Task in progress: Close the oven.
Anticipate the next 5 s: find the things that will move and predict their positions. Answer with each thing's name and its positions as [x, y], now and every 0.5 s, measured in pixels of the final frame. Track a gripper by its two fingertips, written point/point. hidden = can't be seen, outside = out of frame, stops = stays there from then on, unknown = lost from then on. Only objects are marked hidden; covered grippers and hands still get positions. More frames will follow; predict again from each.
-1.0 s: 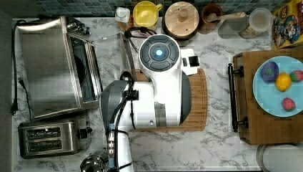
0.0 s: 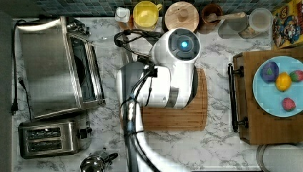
gripper: [155, 65]/[151, 64] [146, 71]/[143, 71] [145, 63]/[142, 63] [140, 57]/[137, 57] [143, 53]/[140, 54] [142, 58]/[139, 58] [135, 64]/[132, 65] [135, 66]/[132, 66] [135, 66]/[132, 66] [127, 66]/[124, 66] [111, 56]/[108, 58]

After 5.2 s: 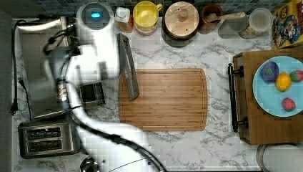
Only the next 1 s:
gripper: [98, 55]/[94, 57] [71, 55]/[67, 57] [72, 59]/[68, 62]

